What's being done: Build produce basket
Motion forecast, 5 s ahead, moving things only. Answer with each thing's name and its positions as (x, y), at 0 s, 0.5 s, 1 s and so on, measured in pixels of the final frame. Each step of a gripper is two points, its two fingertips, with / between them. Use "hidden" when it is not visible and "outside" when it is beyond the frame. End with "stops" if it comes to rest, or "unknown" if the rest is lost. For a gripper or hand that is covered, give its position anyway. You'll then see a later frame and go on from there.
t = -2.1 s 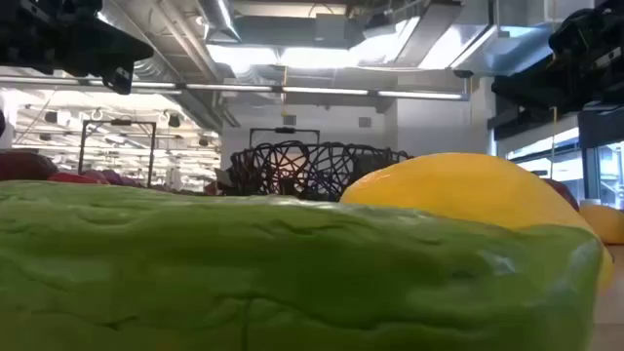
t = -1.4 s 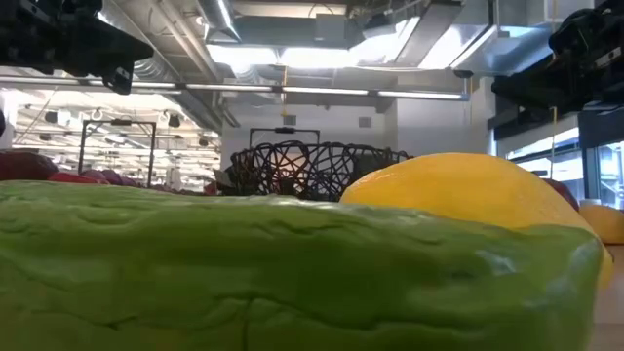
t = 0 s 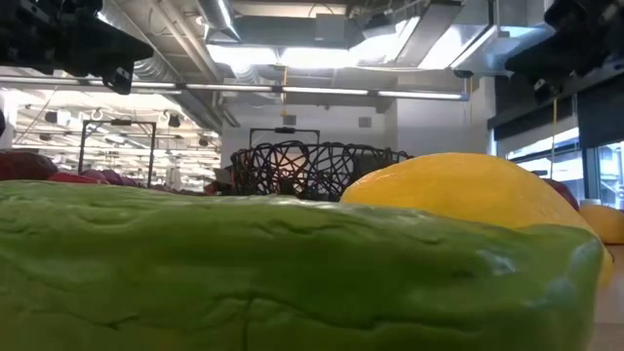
robot's right gripper: (507, 63)/(507, 64) (511, 96)/(511, 96) (517, 109)/(518, 110) (522, 104)/(525, 106) (514, 98)/(537, 120) (495, 88)/(523, 119) (502, 93)/(537, 124) (475, 88)/(513, 120) (469, 102)/(510, 130) (465, 110)/(516, 140) (489, 143)/(556, 161)

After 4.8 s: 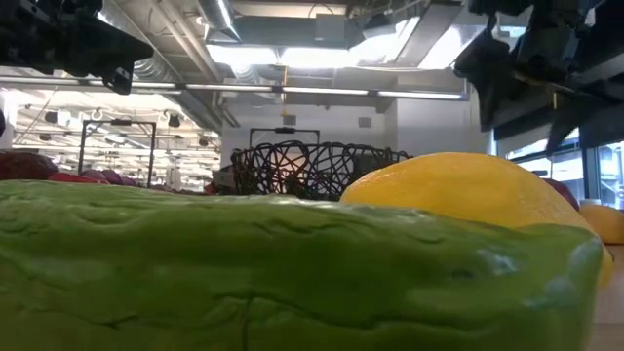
robot's right gripper: (487, 133)/(552, 154) (494, 161)/(562, 172) (485, 174)/(550, 182) (488, 174)/(555, 182) (489, 175)/(556, 182) (490, 196)/(557, 198) (487, 207)/(553, 206) (483, 206)/(548, 207) (473, 212)/(537, 213) (473, 212)/(530, 213) (475, 212)/(532, 213)

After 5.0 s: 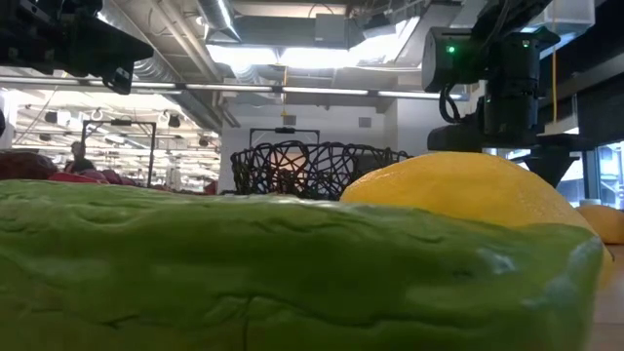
red apple: hidden hidden hidden hidden (469, 147) (447, 103) (374, 42) (341, 121) (331, 179) (326, 196) (324, 199)
robot's left gripper: (149, 48)/(149, 48) (149, 48)/(149, 48) (149, 48)/(149, 48) (153, 46)/(153, 46) (147, 69)/(147, 69) (154, 65)/(154, 65) (177, 63)/(177, 63) (182, 59)/(182, 59) stops
robot's right gripper: (475, 212)/(532, 213) (477, 213)/(533, 213) (477, 213)/(532, 213) (477, 212)/(531, 213) (451, 174)/(499, 175) (421, 96)/(464, 103) (354, 28)/(386, 50) (320, 112)/(350, 127) (314, 179)/(345, 188) (312, 195)/(343, 201) (302, 192)/(337, 203)

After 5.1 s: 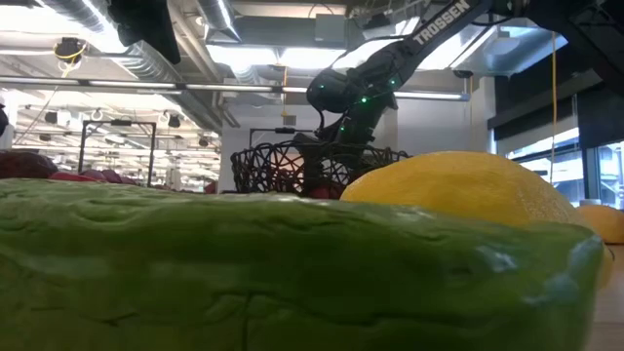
red apple: (324, 199) (321, 194) (319, 189) (317, 184) (316, 183) (316, 187) (312, 187) (309, 184) (302, 180) stops
robot's right gripper: (302, 192)/(337, 203) (301, 191)/(337, 203) (294, 174)/(329, 186) (295, 175)/(331, 186) (295, 174)/(331, 187) (295, 180)/(331, 191) (289, 177)/(324, 189) (285, 172)/(320, 186) (281, 171)/(315, 186) stops

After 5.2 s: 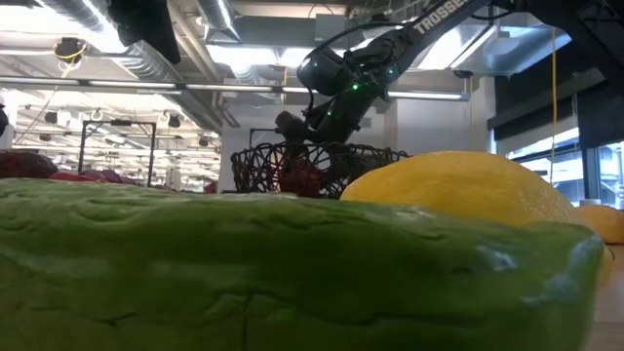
red apple: (300, 180) (301, 182) (295, 179) (290, 179) (289, 176) (287, 173) (285, 168) (288, 167) (289, 169) (284, 173) (282, 188)
robot's left gripper: (182, 59)/(182, 59) (182, 59)/(182, 59) (182, 59)/(182, 59) (182, 59)/(182, 59) (182, 59)/(182, 59) (218, 76)/(218, 76) (252, 107)/(252, 107) (278, 133)/(278, 133) (277, 149)/(277, 149) (290, 138)/(290, 138) (282, 157)/(282, 157)
robot's right gripper: (281, 171)/(316, 186) (280, 169)/(317, 182) (274, 170)/(308, 185) (277, 174)/(296, 180) (274, 172)/(299, 183) (270, 166)/(287, 179) (275, 156)/(288, 166) (281, 160)/(291, 167) (282, 161)/(293, 169) (281, 159)/(291, 166) (278, 156)/(288, 163)

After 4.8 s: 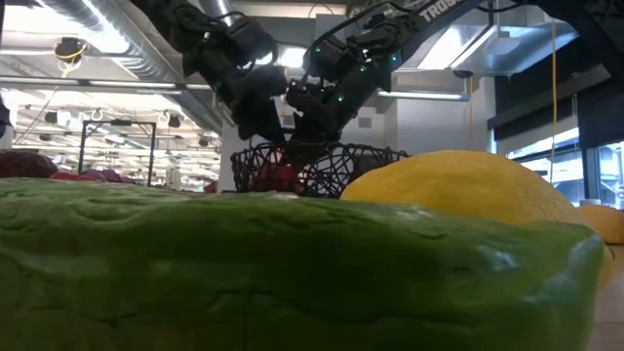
red apple: (278, 187) (288, 189) (295, 191) stops
robot's left gripper: (286, 146)/(286, 146) (282, 150)/(282, 150) (261, 111)/(261, 111) (218, 78)/(218, 78) (187, 66)/(187, 66) (188, 57)/(188, 57) (200, 48)/(200, 48) (202, 48)/(202, 48) (201, 47)/(201, 47) (180, 22)/(180, 22) (166, 4)/(166, 4)
robot's right gripper: (279, 157)/(289, 164) (286, 158)/(296, 165) (322, 105)/(327, 119) (388, 46)/(384, 74) (520, 51)/(492, 74) (606, 95)/(546, 110) (617, 173)/(545, 172) (568, 117)/(525, 138) (532, 0)/(490, 72) (453, 18)/(451, 101) (388, 37)/(412, 153)

